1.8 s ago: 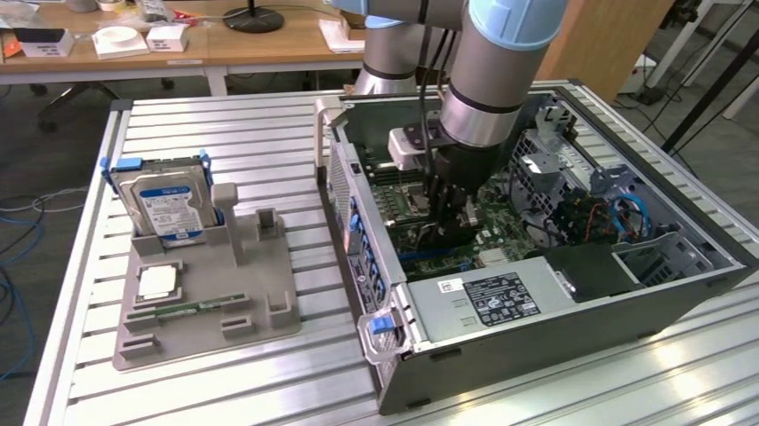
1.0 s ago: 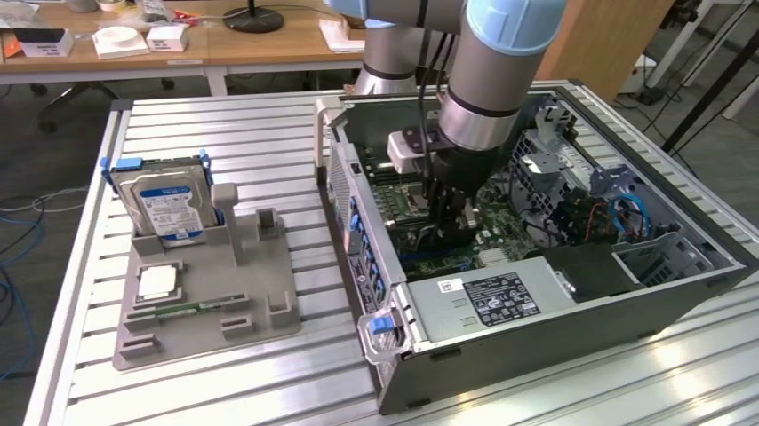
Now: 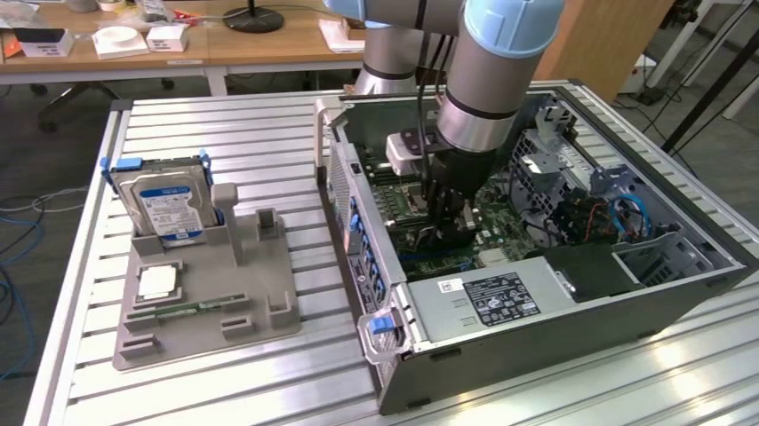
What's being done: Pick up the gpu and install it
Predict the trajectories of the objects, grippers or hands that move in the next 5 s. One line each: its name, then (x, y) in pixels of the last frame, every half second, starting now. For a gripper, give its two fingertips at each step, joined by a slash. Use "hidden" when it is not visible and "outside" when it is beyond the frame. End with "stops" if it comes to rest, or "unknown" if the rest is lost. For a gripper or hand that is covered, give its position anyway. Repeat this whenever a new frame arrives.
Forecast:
robot gripper: (436, 238)/(434, 231) (435, 239)/(433, 230) (435, 240)/(432, 230) (434, 242)/(430, 230) (433, 242)/(430, 228) (436, 238)/(431, 223) (439, 234)/(432, 217) (441, 230)/(434, 212) (439, 225)/(434, 212) (436, 222)/(434, 215) (434, 220)/(433, 217)

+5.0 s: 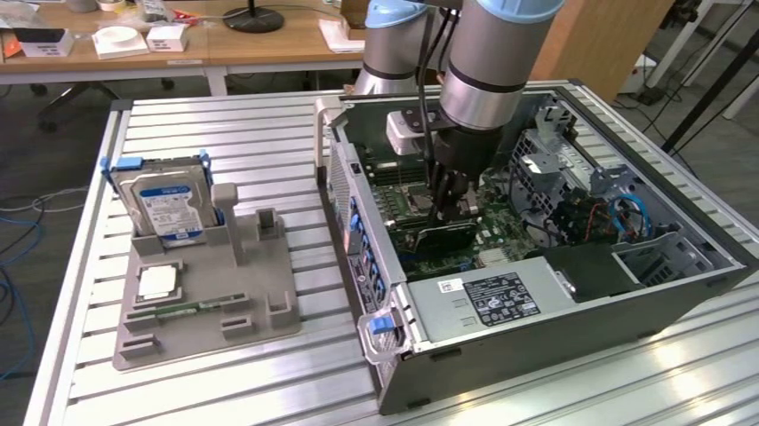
robot gripper: (434, 220)/(433, 217) (434, 220)/(433, 217) (434, 221)/(433, 217) (433, 222)/(432, 218) (432, 224)/(431, 220) (432, 227)/(431, 224) (432, 226)/(431, 223) (432, 224)/(431, 220) (429, 220)/(428, 217) (423, 220)/(422, 217) (418, 221)/(417, 217)

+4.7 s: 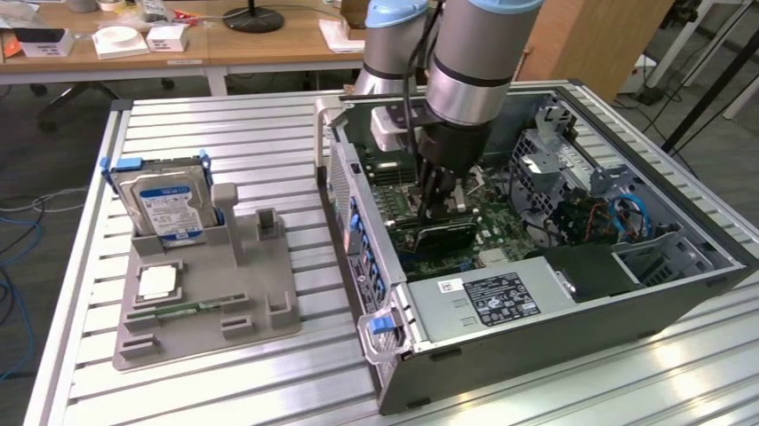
robot gripper: (421, 220)/(420, 217) (416, 221)/(415, 217) (410, 222)/(409, 218) (404, 222)/(403, 219) (400, 222)/(399, 219) (396, 222)/(395, 219) (392, 222)/(390, 219) (387, 222)/(386, 219) stops

